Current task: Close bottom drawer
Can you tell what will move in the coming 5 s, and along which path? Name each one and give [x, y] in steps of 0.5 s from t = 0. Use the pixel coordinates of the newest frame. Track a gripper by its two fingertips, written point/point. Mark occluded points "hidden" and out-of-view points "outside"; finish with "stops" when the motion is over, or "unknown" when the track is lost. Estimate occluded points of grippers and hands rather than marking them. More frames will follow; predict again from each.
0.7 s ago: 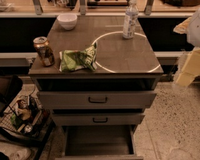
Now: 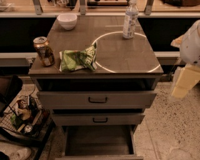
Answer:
robot gripper with yellow fingers: [172, 44]/[175, 97] [171, 70]/[172, 123] [170, 93]/[169, 145] [168, 107]/[167, 158] [158, 115]/[157, 159] [144, 128]/[142, 159] [131, 138]/[129, 159] [126, 143]/[124, 159] [124, 144]/[123, 159] [125, 147]/[126, 159] [131, 154]/[131, 159]

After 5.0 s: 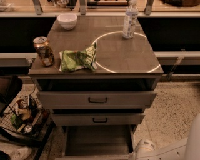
gray drawer with black handle: [99, 143] [99, 143] [99, 143] [99, 143] [99, 143] [99, 143] [99, 143] [99, 141] [99, 139] [99, 135] [99, 132]
robot gripper with yellow fingers: [131, 154]/[131, 159] [130, 155]/[130, 159] [130, 155]/[129, 159] [128, 155]/[127, 159] [127, 154]/[126, 159] [127, 153]/[125, 159] [127, 152]/[125, 159] [126, 148]/[124, 159] [124, 144]/[122, 159] [120, 139]/[118, 154] [118, 137]/[116, 150]

